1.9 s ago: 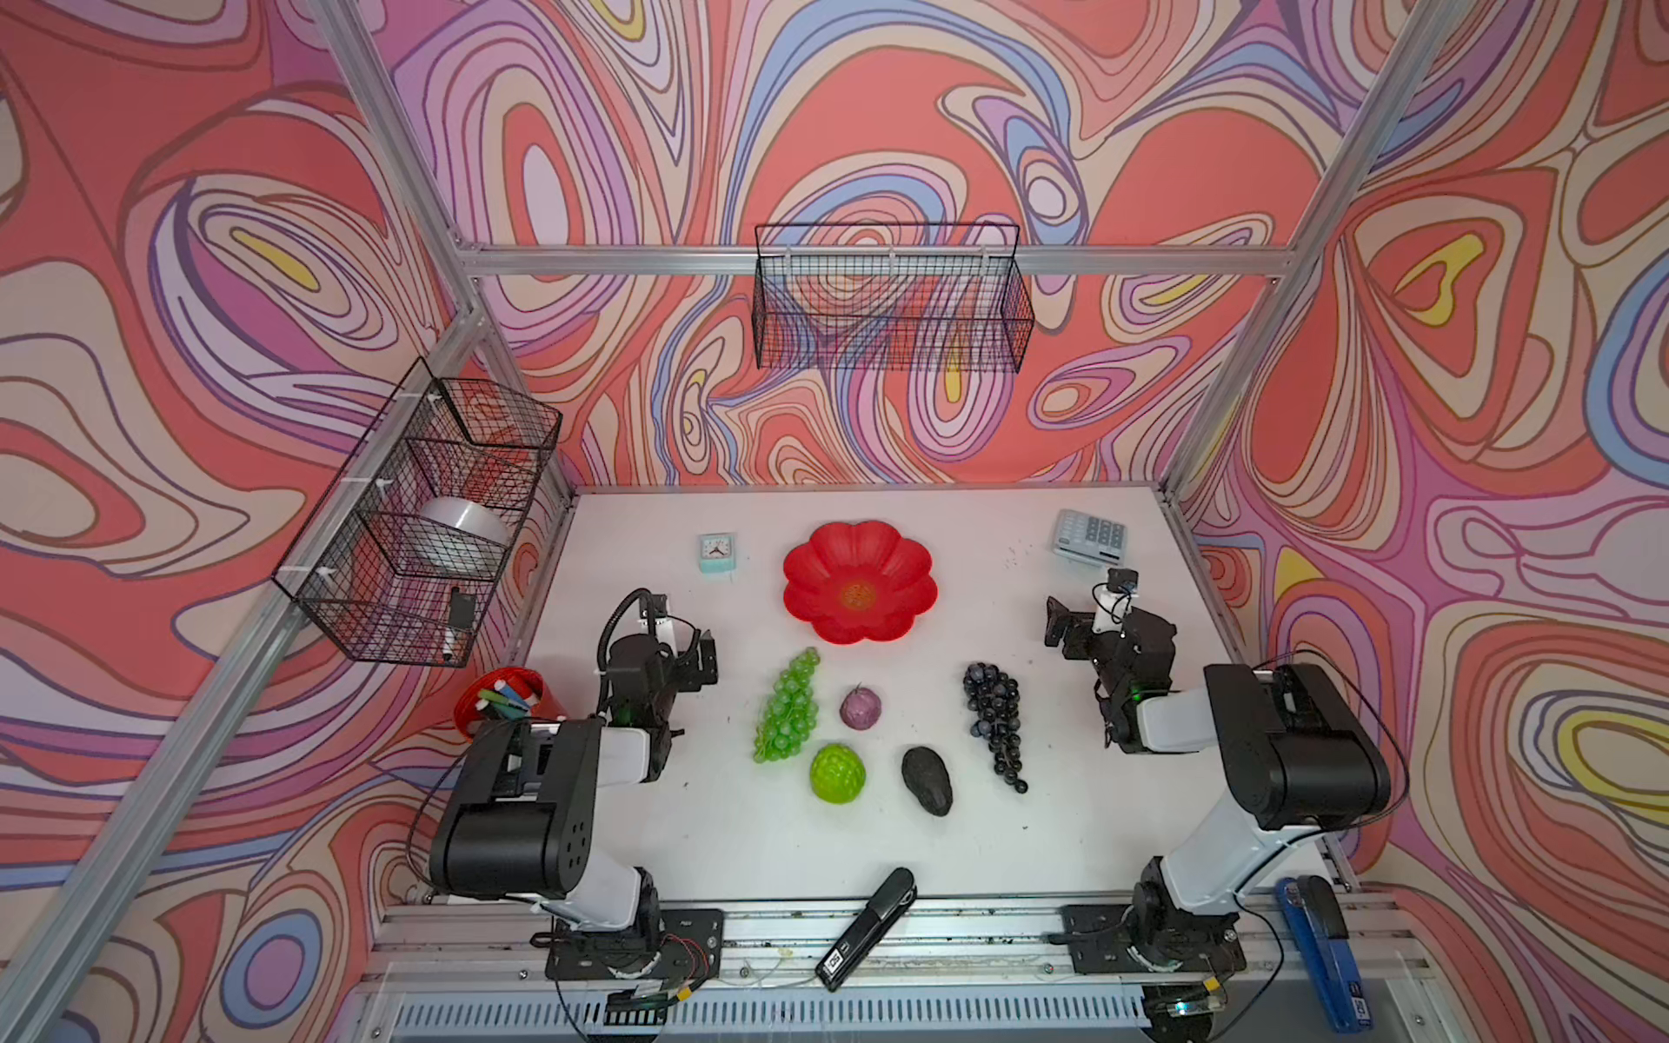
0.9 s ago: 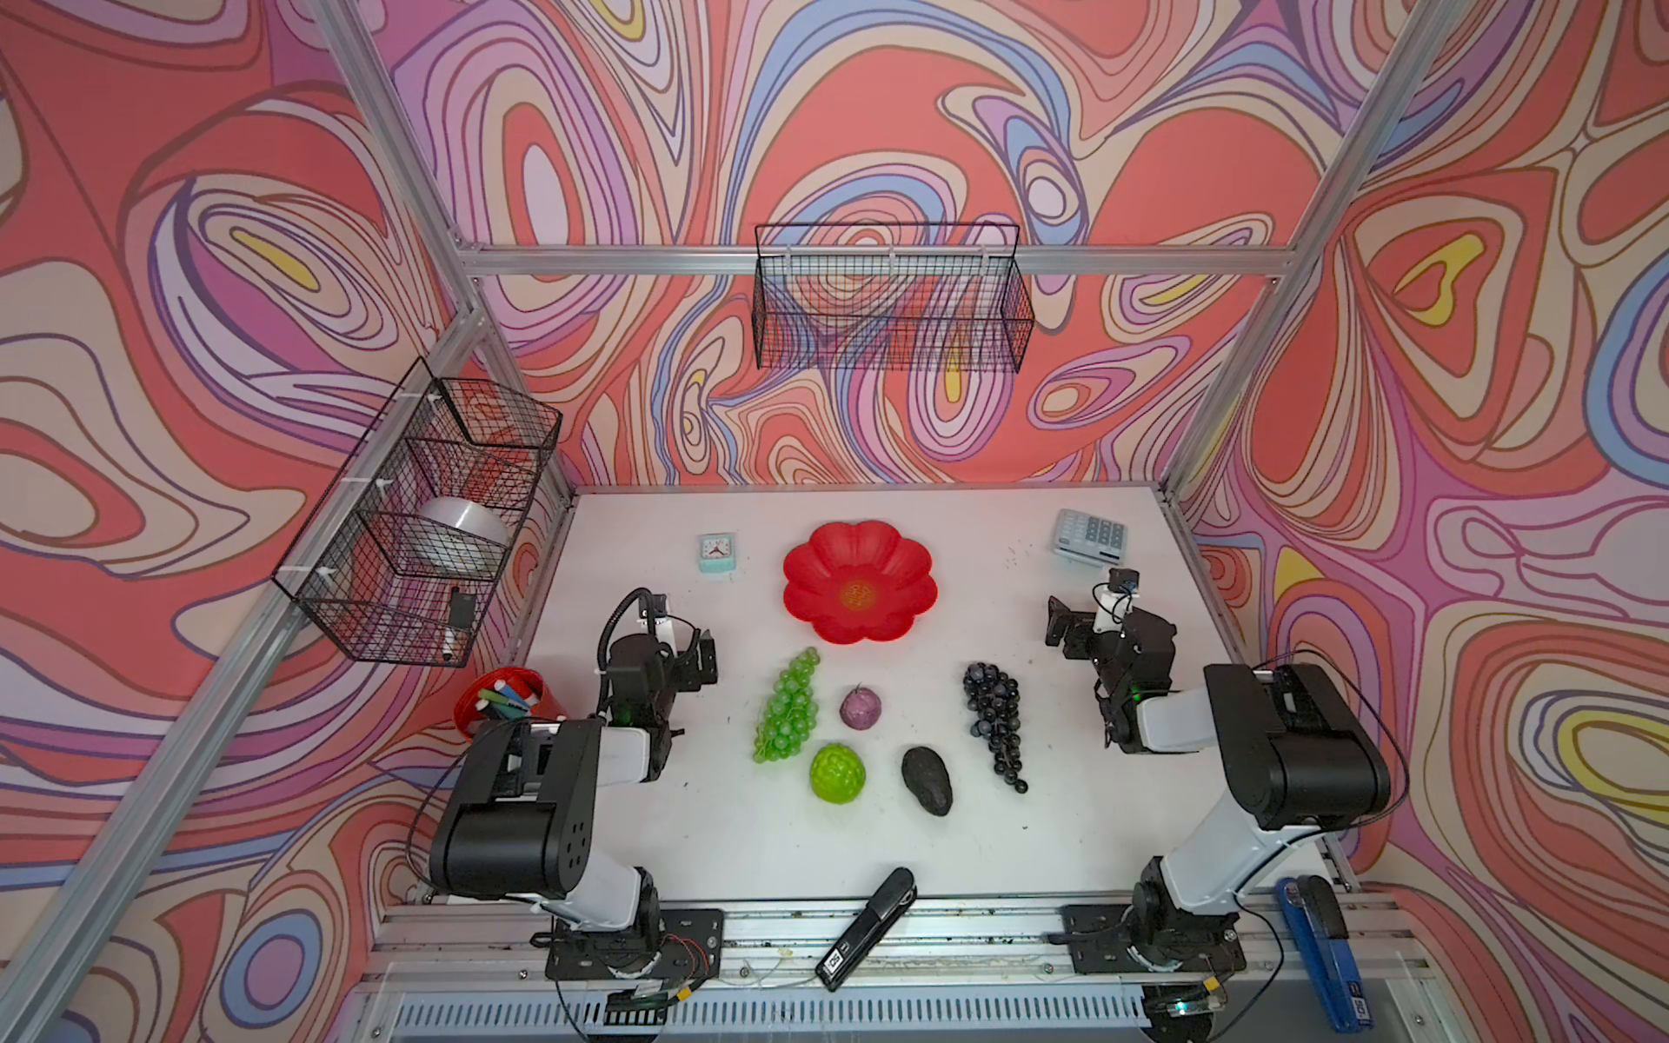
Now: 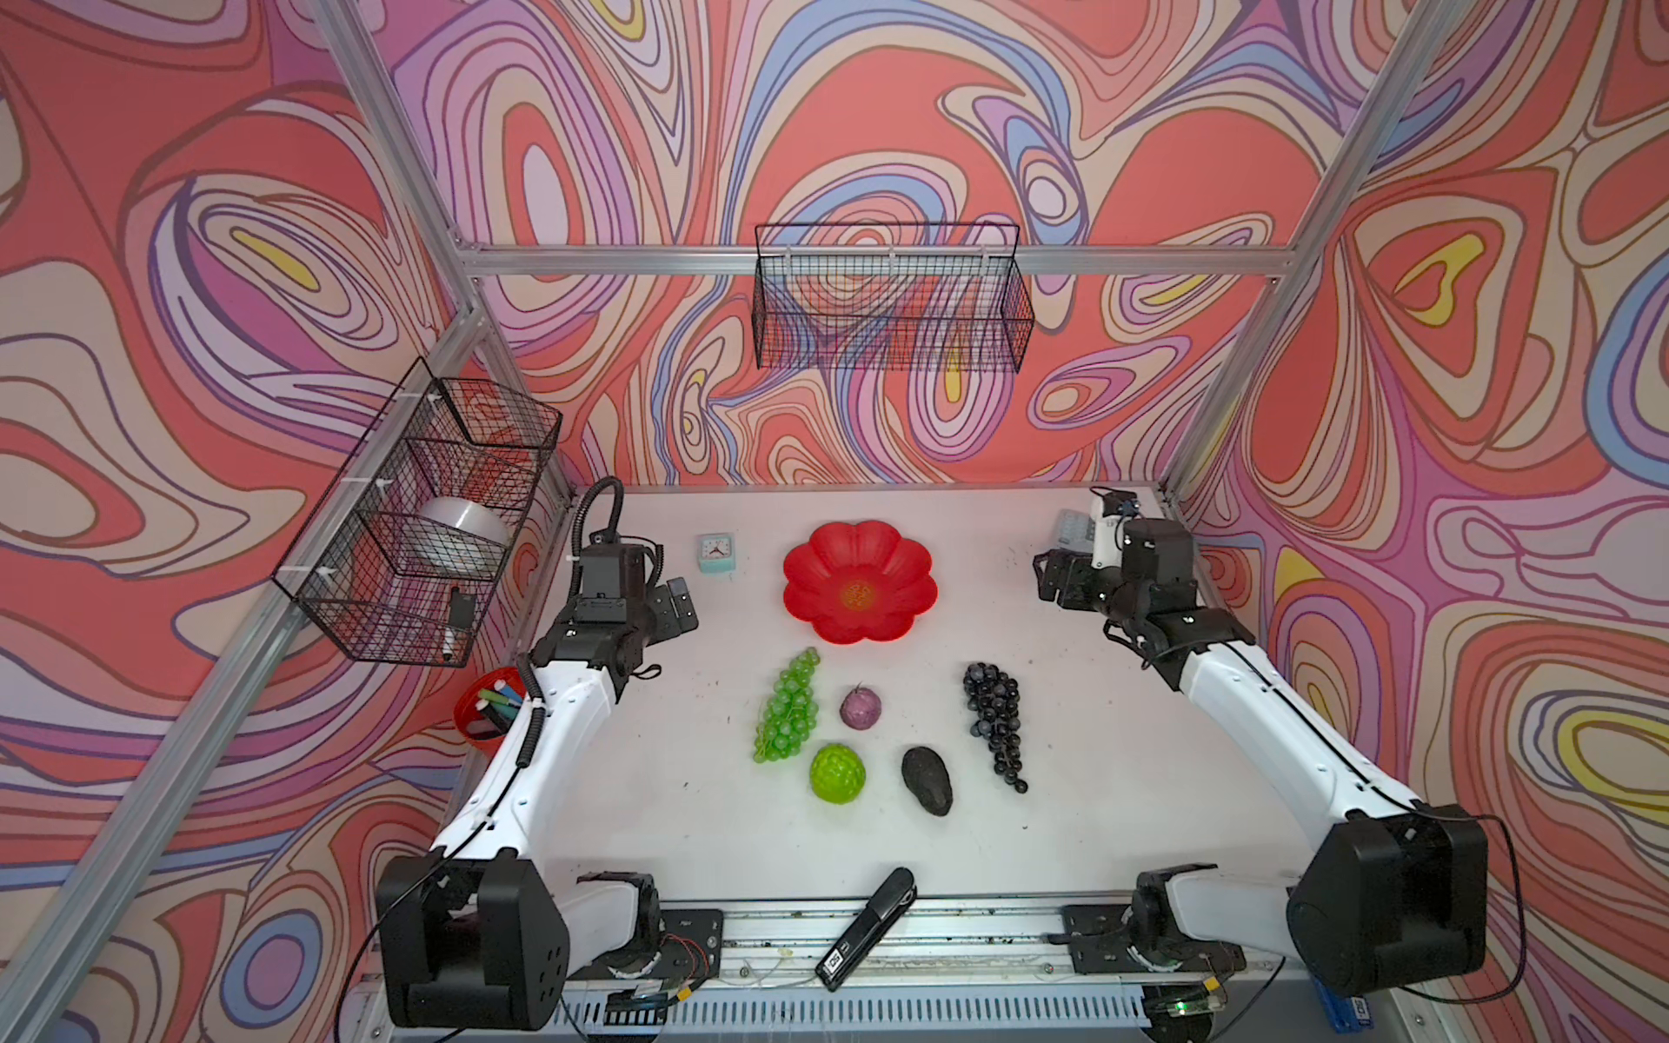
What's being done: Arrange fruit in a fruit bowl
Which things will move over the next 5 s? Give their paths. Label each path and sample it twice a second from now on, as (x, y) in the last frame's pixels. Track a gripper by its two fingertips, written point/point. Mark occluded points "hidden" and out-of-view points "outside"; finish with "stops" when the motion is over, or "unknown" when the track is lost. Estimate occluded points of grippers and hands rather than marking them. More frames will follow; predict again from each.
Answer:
round green fruit: (837, 772) (837, 772) (837, 772) (837, 772) (837, 772) (837, 772) (839, 771) (844, 769) (849, 767) (855, 731) (863, 652)
robot's left gripper: (617, 622)/(682, 601) (677, 665)/(736, 648) (690, 668)/(746, 650) (693, 668)/(748, 648) (739, 706)/(790, 695) (787, 787)/(849, 792) (807, 774)/(866, 780) (819, 784)/(875, 791) (828, 779)/(876, 785) (827, 775)/(875, 781) (851, 642)/(898, 644)
robot's right gripper: (1034, 562)/(1087, 567) (978, 620)/(1017, 622) (963, 651)/(996, 650) (949, 655)/(983, 651) (897, 670)/(933, 660) (909, 698)/(951, 685) (933, 699)/(977, 686) (936, 700)/(979, 688) (935, 698)/(976, 687) (935, 696)/(977, 685) (932, 683)/(972, 674)

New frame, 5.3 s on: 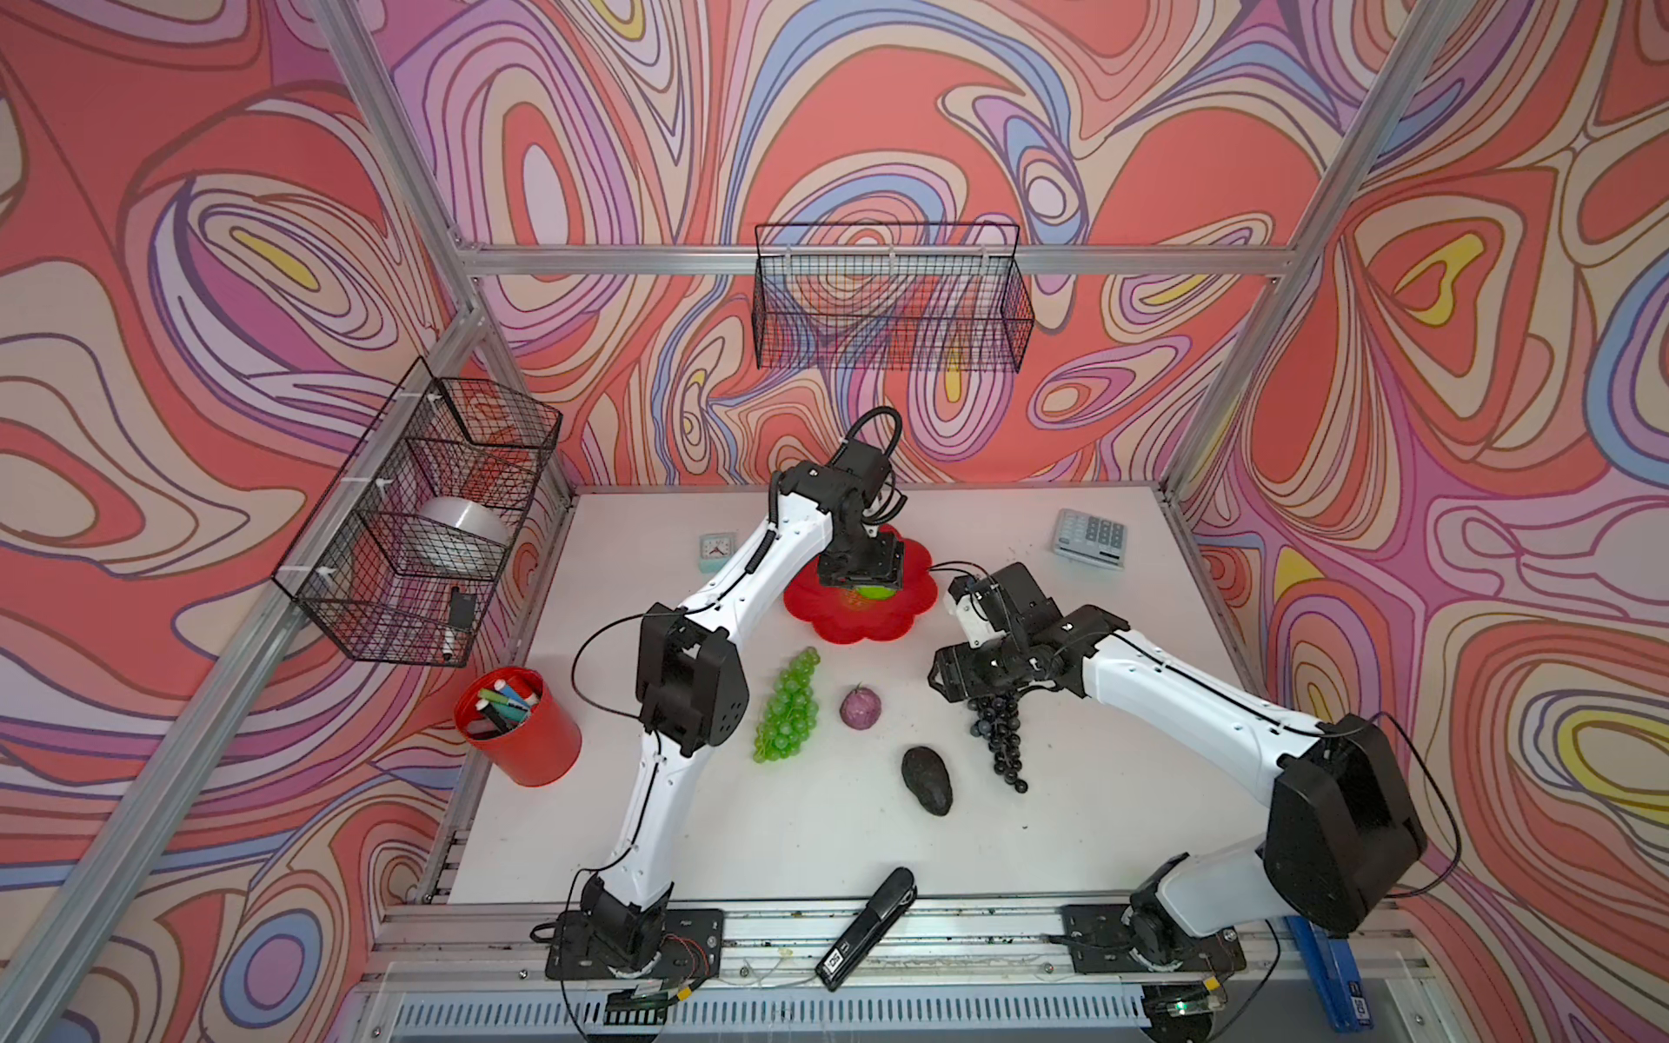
robot's left gripper: (857, 585)/(899, 585) (844, 587)/(884, 587) (842, 588)/(881, 587) (841, 587)/(878, 586) (841, 585)/(879, 583) (839, 583)/(877, 581) (834, 582)/(886, 578) (822, 573)/(877, 569) (780, 643)/(838, 636) stops
robot's right gripper: (931, 681)/(972, 671) (930, 680)/(970, 671) (927, 683)/(966, 675) (924, 688)/(964, 679) (922, 690)/(962, 682) (923, 693)/(963, 684) (922, 694)/(965, 683) (923, 696)/(965, 685) (902, 758)/(946, 740) (905, 778)/(944, 764) (907, 781)/(940, 768)

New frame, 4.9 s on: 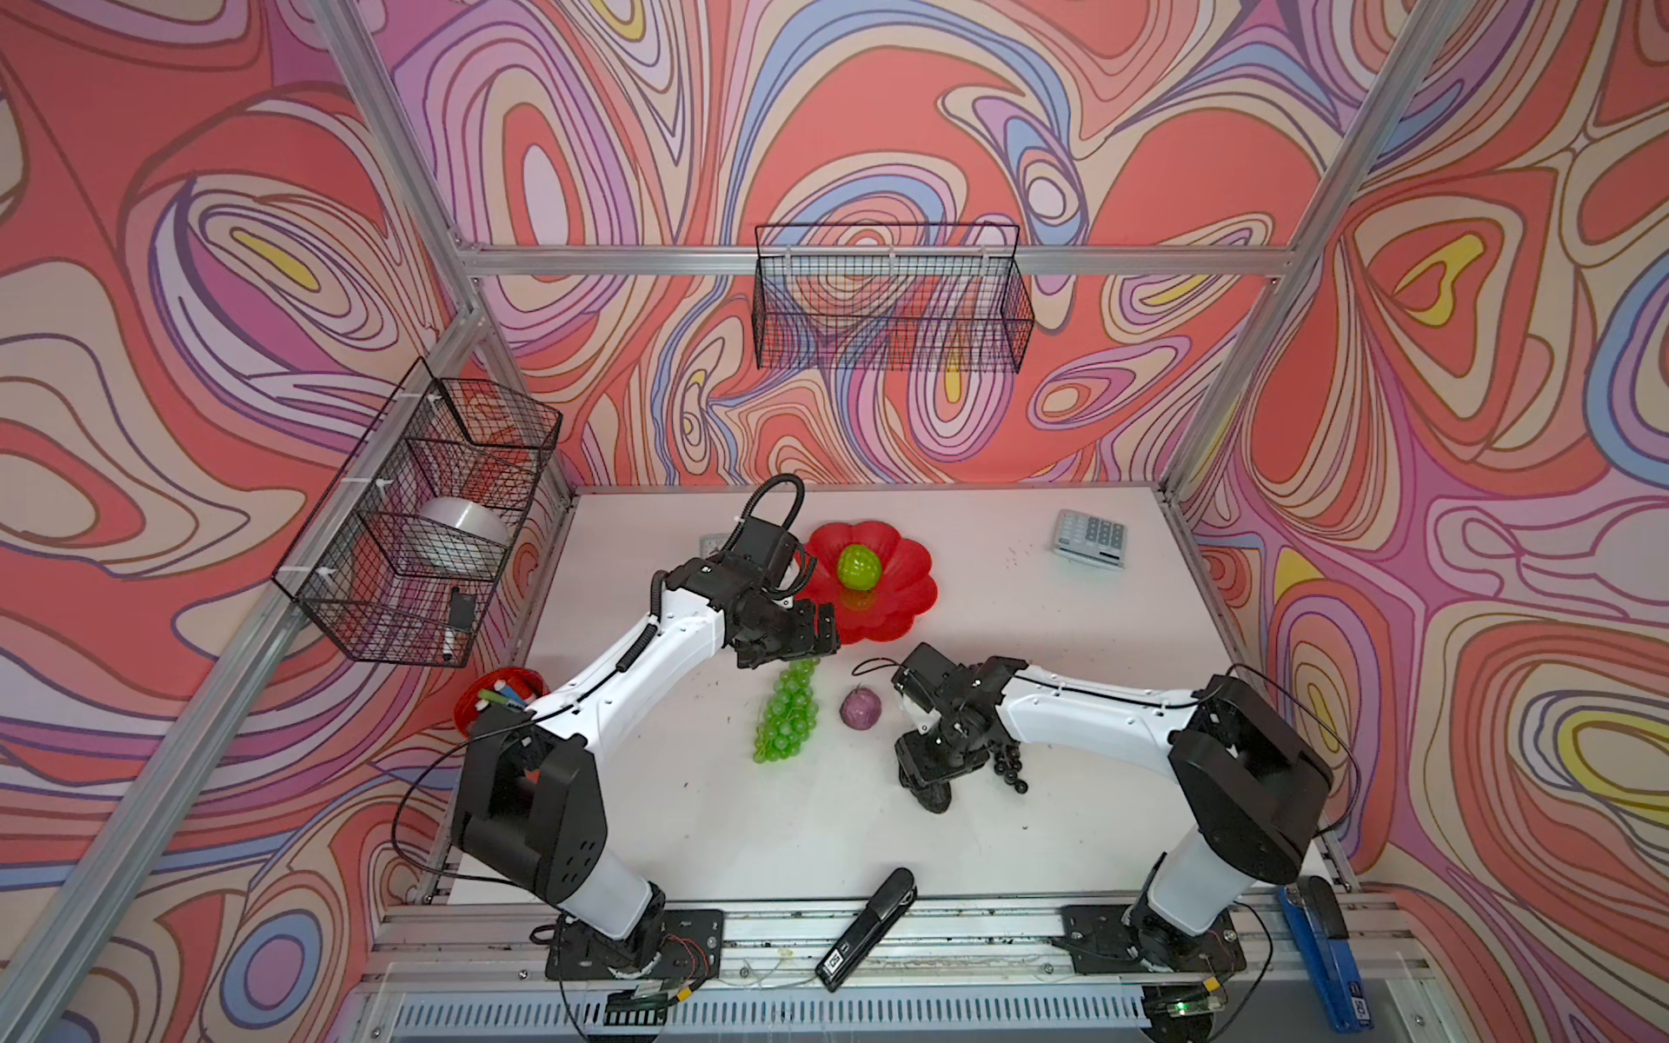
dark avocado: (926, 777) (921, 701) (915, 574) (905, 568) (900, 579) stops
robot's left gripper: (781, 654)/(838, 644) (770, 652)/(828, 643) (756, 663)/(814, 654) (752, 669)/(811, 657) (751, 670)/(810, 659) (748, 675)/(809, 663) (779, 687)/(836, 684) (830, 713)/(889, 723) (847, 708)/(901, 718) stops
robot's right gripper: (905, 782)/(938, 769) (900, 701)/(933, 689) (896, 576)/(927, 569) (889, 570)/(918, 565) (885, 580)/(914, 577) (880, 578)/(915, 575) (896, 550)/(935, 544) (943, 612)/(985, 605) (963, 621)/(1007, 614) stops

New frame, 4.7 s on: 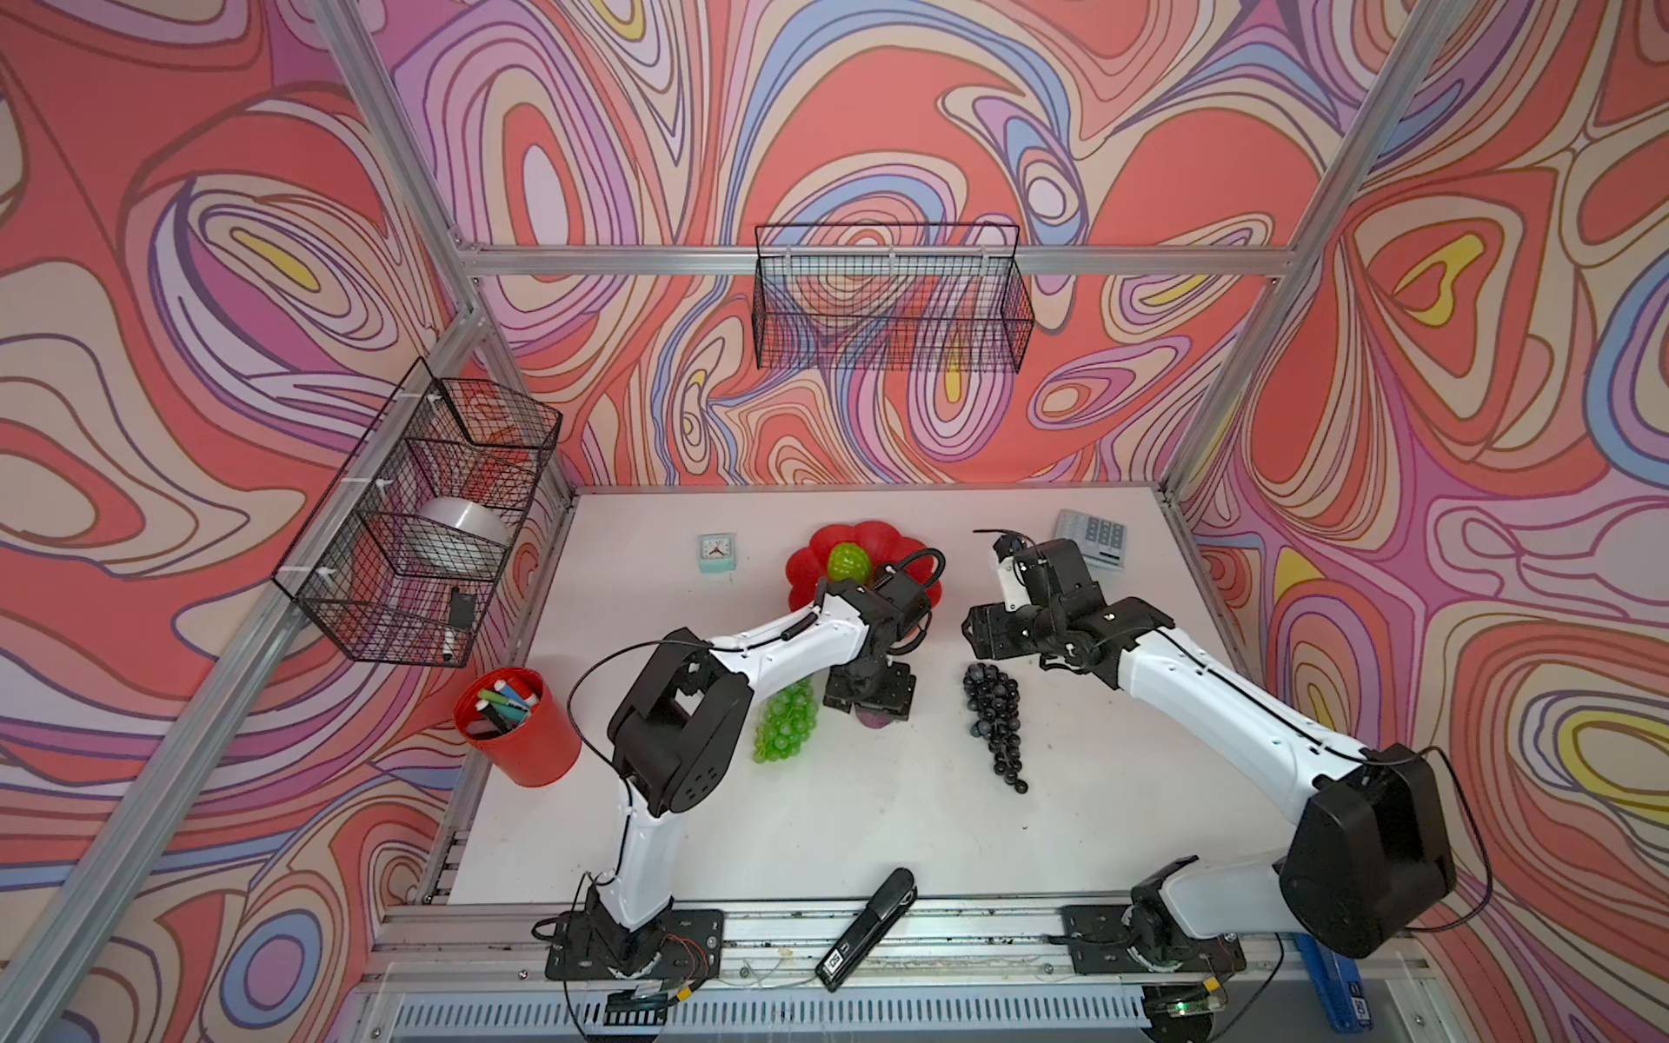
round purple fruit: (874, 707) (878, 705) (880, 696) (866, 636) (848, 591) stops
robot's left gripper: (852, 710)/(898, 718) (860, 708)/(904, 716) (869, 707)/(897, 712) (845, 616)/(875, 617) (835, 598)/(862, 599) (834, 592)/(859, 593) (828, 596)/(855, 597) (823, 593)/(862, 594) (817, 599)/(859, 601) (797, 573)/(842, 574) (777, 586)/(823, 588)
robot's right gripper: (965, 628)/(1008, 622) (964, 631)/(1006, 624) (965, 631)/(1006, 624) (961, 605)/(1003, 599) (961, 620)/(1002, 613) (977, 631)/(1015, 632) (976, 636)/(1012, 642) (970, 644)/(1001, 651) (969, 659)/(994, 665) (971, 663)/(978, 665) (976, 652)/(977, 652)

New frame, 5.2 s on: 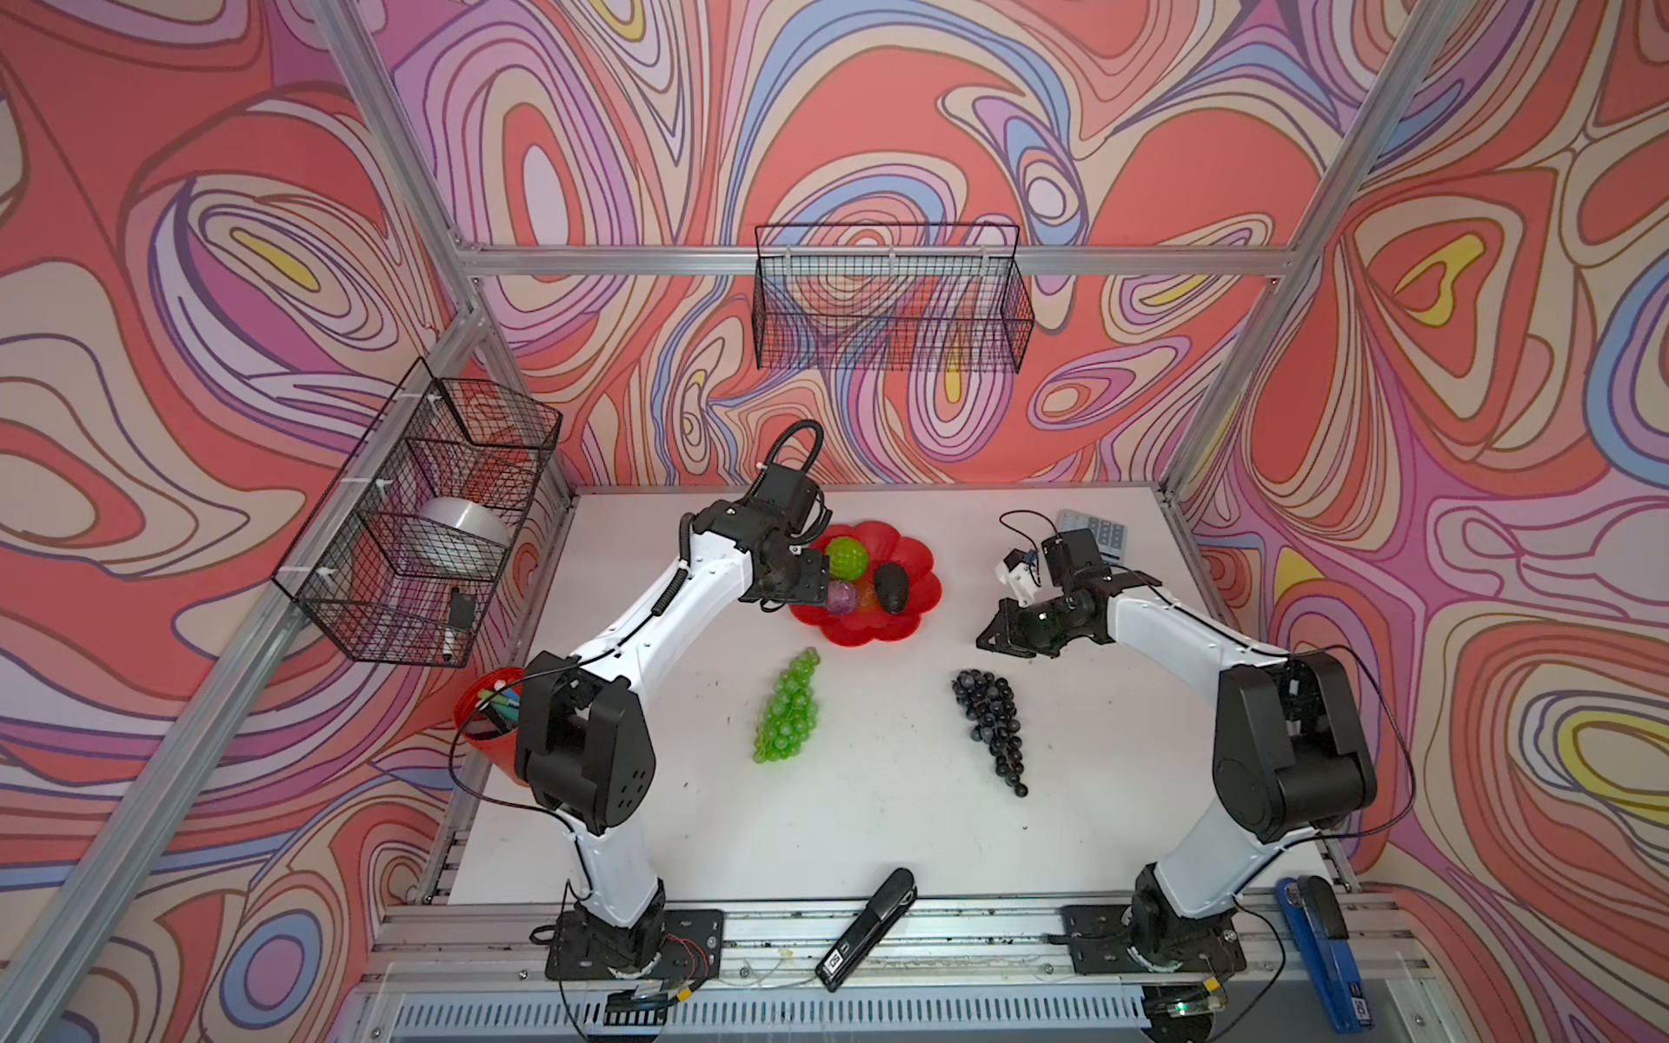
black grape bunch: (991, 722) (991, 722) (994, 727) (995, 730) (994, 730) (971, 679) (940, 600) (905, 574) (898, 581) (886, 583) (881, 589)
robot's left gripper: (772, 589)/(819, 590) (766, 606)/(813, 607) (764, 607)/(812, 609) (763, 609)/(811, 611) (762, 611)/(810, 612) (758, 611)/(807, 613) (749, 622)/(798, 624) (739, 642)/(789, 643) stops
robot's right gripper: (978, 644)/(981, 644) (951, 667)/(977, 670) (949, 682)/(975, 679) (961, 684)/(967, 683) (958, 677)/(961, 677) (955, 646)/(957, 646) (928, 530)/(931, 530) (898, 527)/(900, 527) (884, 528)/(886, 529) (868, 528)/(870, 529) (871, 553)/(873, 554)

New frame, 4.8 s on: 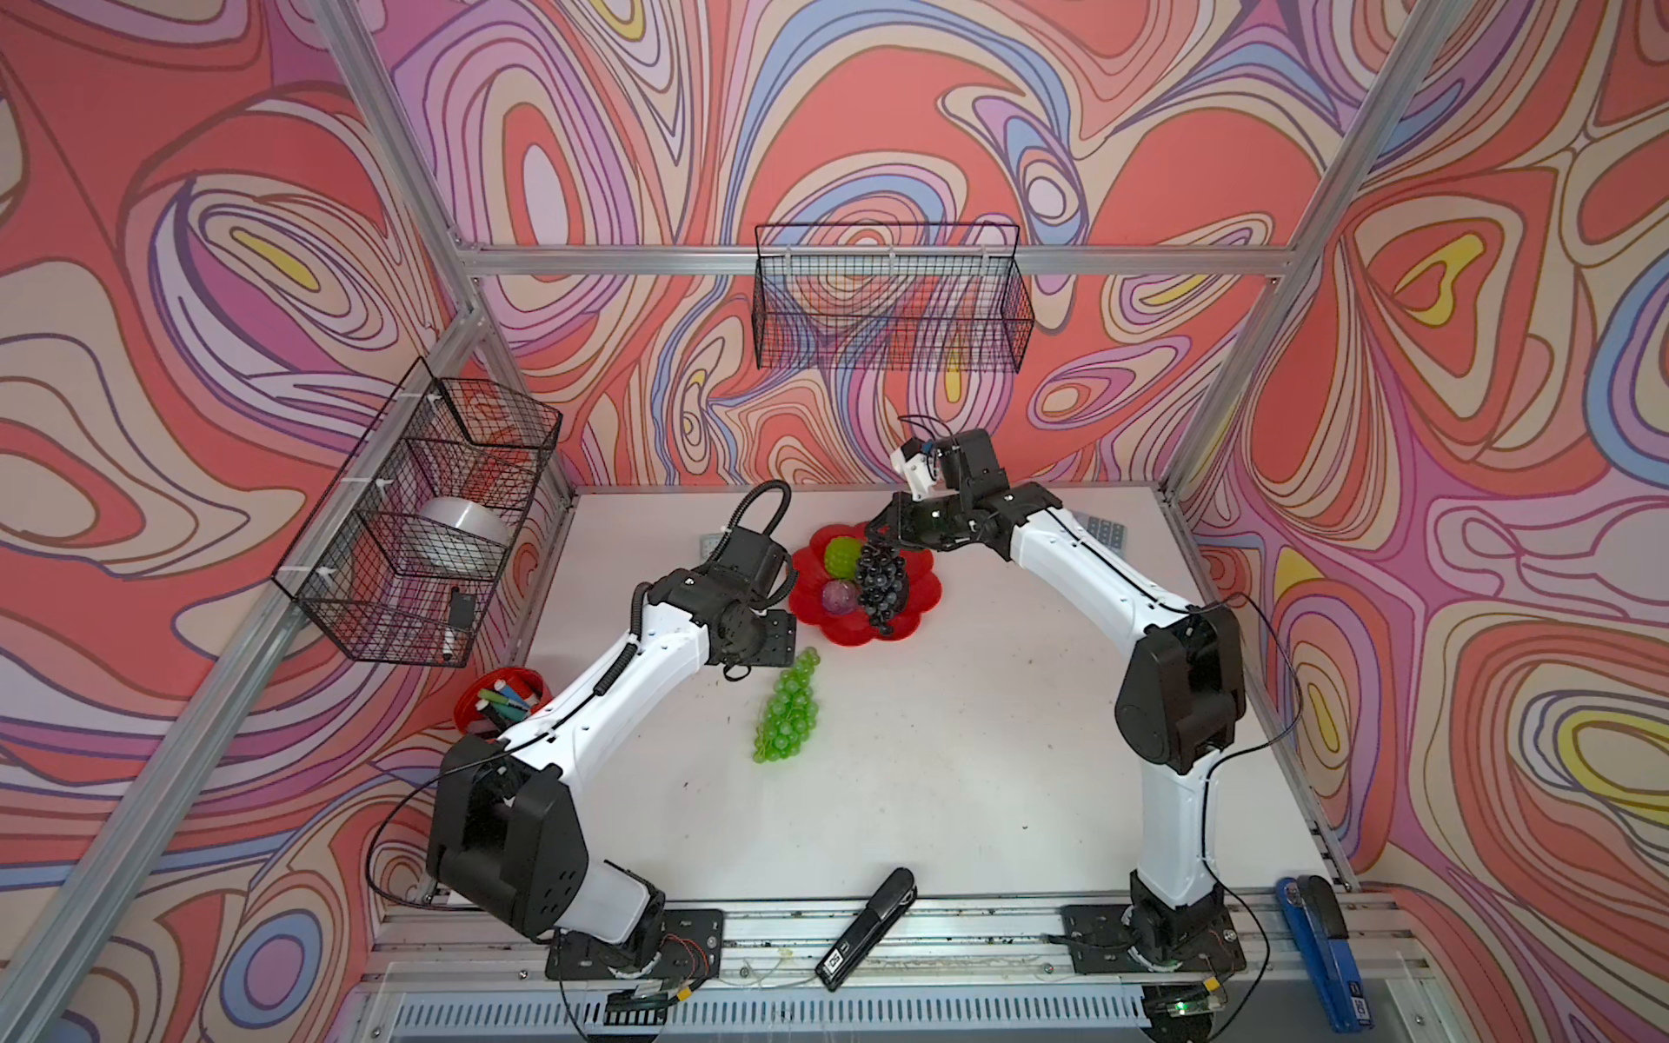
robot's left gripper: (736, 647)/(786, 648) (737, 648)/(787, 648) (740, 648)/(789, 647) (745, 637)/(795, 637) (749, 642)/(799, 642) (747, 669)/(798, 668) (750, 679)/(799, 679) (736, 728)/(777, 721) (740, 731)/(769, 721) (757, 724)/(762, 722) (756, 715)/(756, 715)
robot's right gripper: (866, 531)/(868, 531) (881, 559)/(883, 559) (908, 562)/(910, 563) (900, 564)/(902, 565) (898, 565)/(899, 565) (896, 547)/(914, 551) (913, 534)/(937, 536) (911, 560)/(932, 561) (904, 573)/(923, 574) stops

